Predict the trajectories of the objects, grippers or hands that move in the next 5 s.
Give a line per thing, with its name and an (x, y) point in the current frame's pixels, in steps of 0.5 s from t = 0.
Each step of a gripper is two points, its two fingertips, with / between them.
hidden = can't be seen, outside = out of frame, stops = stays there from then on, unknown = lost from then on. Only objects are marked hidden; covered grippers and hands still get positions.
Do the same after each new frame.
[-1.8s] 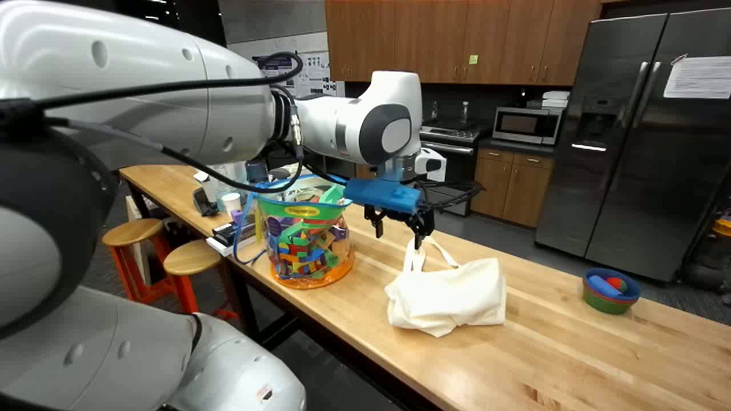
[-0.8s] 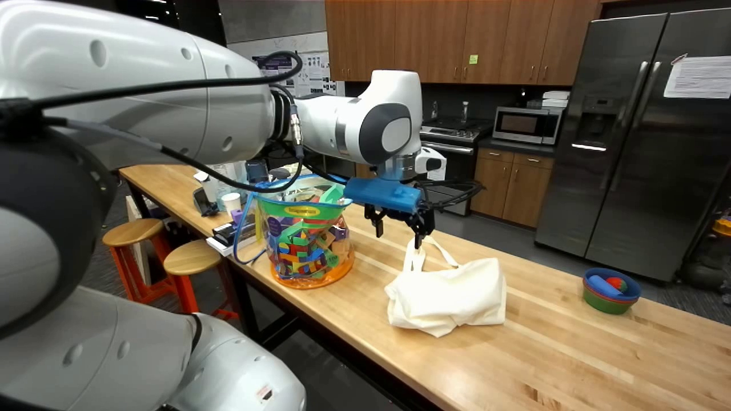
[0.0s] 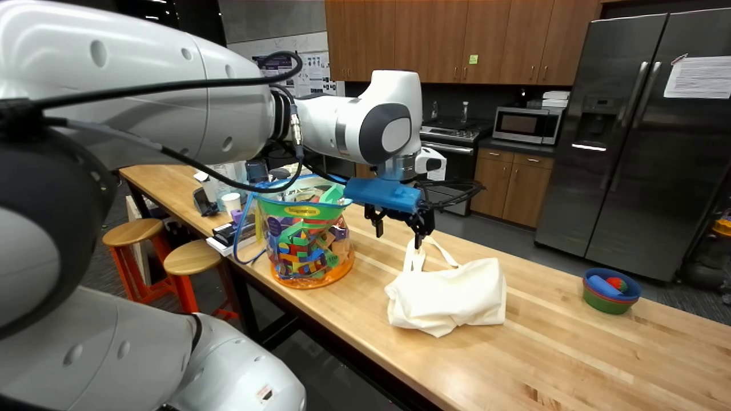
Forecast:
gripper: (417, 247)/(382, 237) (417, 247)/(382, 237) (417, 248)/(382, 238) (431, 241)/(397, 229) (449, 242)/(416, 229) (469, 245)/(435, 232) (481, 251)/(446, 237) (491, 258)/(455, 243) (498, 263)/(461, 248) (500, 262)/(463, 248) (491, 268)/(455, 254)

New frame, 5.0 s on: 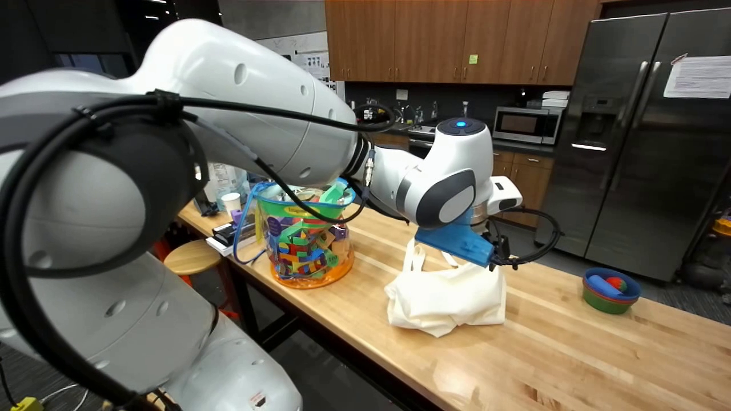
gripper: (491, 268)/(455, 254) (491, 268)/(455, 254) (487, 273)/(452, 259) (486, 273)/(451, 260) (486, 273)/(451, 260) (486, 273)/(451, 260) (486, 273)/(451, 260) (487, 275)/(452, 262) (494, 278)/(459, 267) (500, 274)/(466, 266) (500, 269)/(467, 262)

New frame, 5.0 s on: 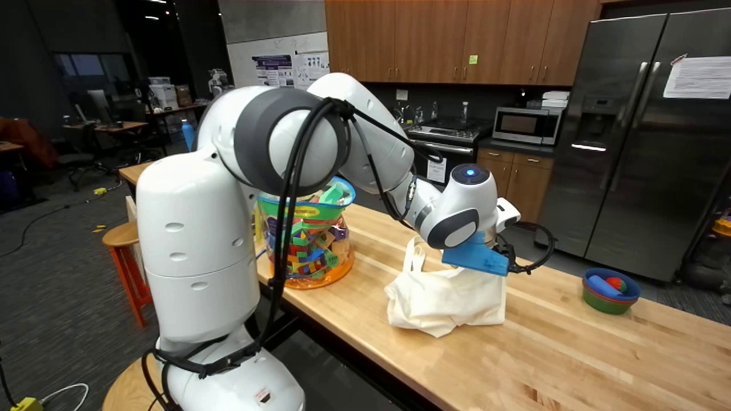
cream cloth tote bag: (445, 292) (445, 292) (445, 292) (445, 292) (445, 292) (446, 293) (451, 290) (473, 293) (514, 303) (507, 299) (475, 276)
gripper: (500, 269)/(467, 262) (496, 276)/(463, 270) (496, 276)/(463, 270) (496, 276)/(463, 270) (496, 276)/(463, 270) (492, 278)/(472, 274) (490, 268)/(488, 267) (514, 263)/(512, 263) (565, 272)/(563, 272) (555, 267)/(553, 267) (505, 238)/(503, 237)

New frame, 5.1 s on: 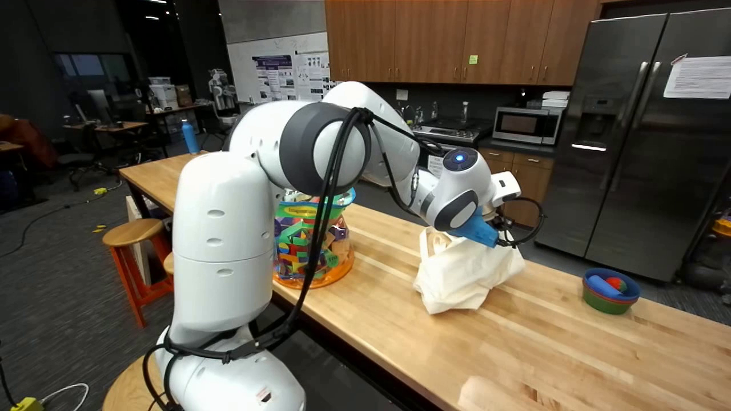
cream cloth tote bag: (466, 269) (444, 261) (423, 259) (409, 261) (394, 266) (380, 273) (372, 283) (377, 291) (405, 301) (446, 322) (485, 341)
gripper: (495, 230)/(494, 229) (464, 215)/(463, 215) (444, 216)/(443, 215) (426, 215)/(425, 215) (416, 222)/(414, 221) (400, 236)/(398, 236) (408, 257)/(406, 257) (425, 280)/(424, 279) (459, 297)/(458, 296) (504, 322)/(502, 321) (553, 350)/(551, 349)

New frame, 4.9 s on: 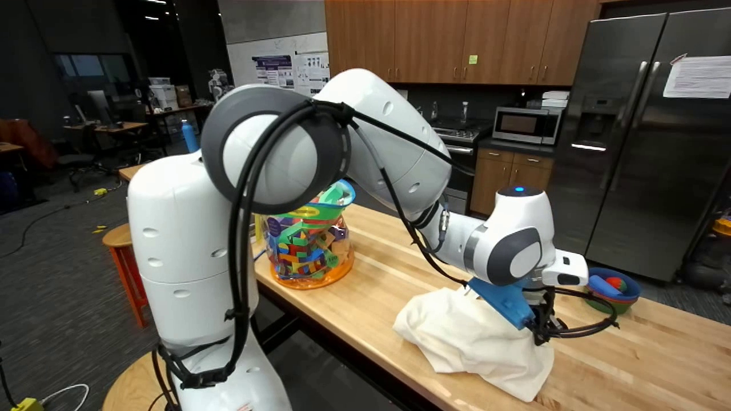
cream cloth tote bag: (475, 338) (511, 349) (517, 339) (520, 323) (521, 305) (515, 287) (501, 268) (475, 251) (451, 239) (432, 233) (418, 238)
gripper: (540, 343)/(539, 341) (584, 354)/(582, 352) (583, 324)/(581, 323) (568, 294)/(566, 293) (562, 273)/(560, 273) (552, 250)/(550, 250) (524, 224)/(523, 223) (490, 207)/(488, 206) (464, 196)/(463, 196) (440, 187)/(439, 187) (421, 193)/(420, 193)

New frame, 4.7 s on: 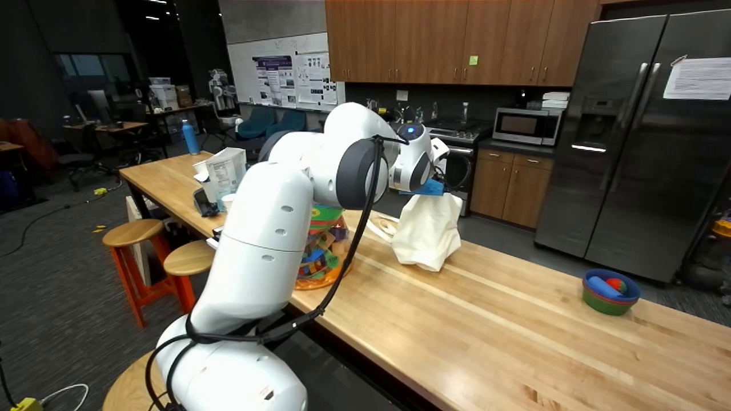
cream cloth tote bag: (424, 231) (413, 245) (402, 260) (387, 274) (374, 284) (370, 290) (376, 293) (388, 296) (403, 302) (421, 308) (443, 313)
gripper: (430, 187)/(429, 187) (420, 201)/(419, 201) (424, 220)/(422, 220) (410, 239)/(408, 238) (404, 259)/(403, 259) (412, 276)/(411, 275) (422, 278)/(420, 278) (435, 282)/(433, 282) (450, 293)/(448, 292) (474, 308)/(473, 307) (493, 318)/(491, 317)

